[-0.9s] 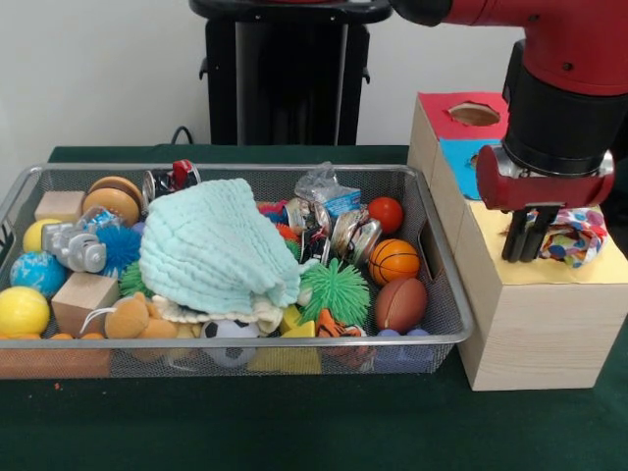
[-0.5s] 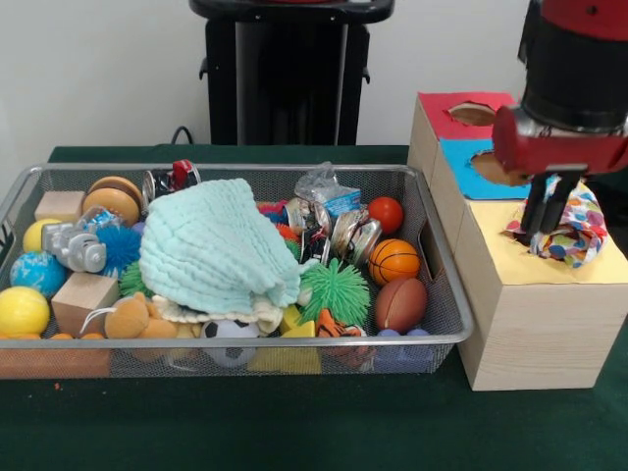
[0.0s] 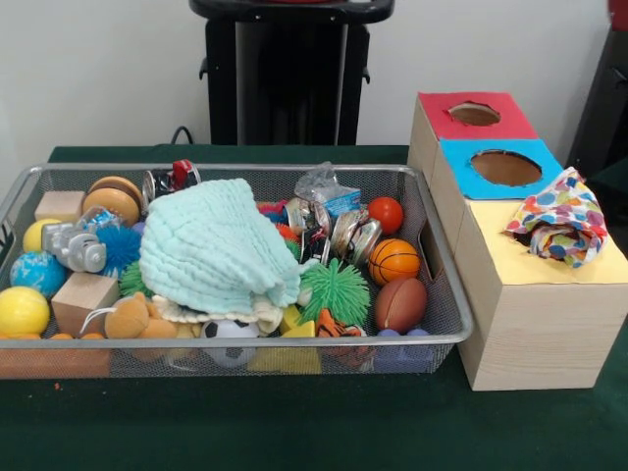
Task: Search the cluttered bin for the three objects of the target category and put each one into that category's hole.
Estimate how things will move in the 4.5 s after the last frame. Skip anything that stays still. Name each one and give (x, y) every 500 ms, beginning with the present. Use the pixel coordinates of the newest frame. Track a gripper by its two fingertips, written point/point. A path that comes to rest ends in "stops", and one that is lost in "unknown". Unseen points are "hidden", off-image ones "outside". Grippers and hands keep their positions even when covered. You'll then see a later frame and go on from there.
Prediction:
polka-dot cloth: (559, 220) (559, 220) (559, 220) (559, 220) (558, 221) (557, 222) (555, 220) (549, 219) (542, 232) (539, 246)
robot gripper: outside outside outside (593, 184)/(604, 188) (585, 191)/(598, 195) (576, 200)/(590, 204) (573, 201)/(588, 205) (560, 206)/(575, 209) (542, 225)/(560, 226) (533, 242)/(551, 243)

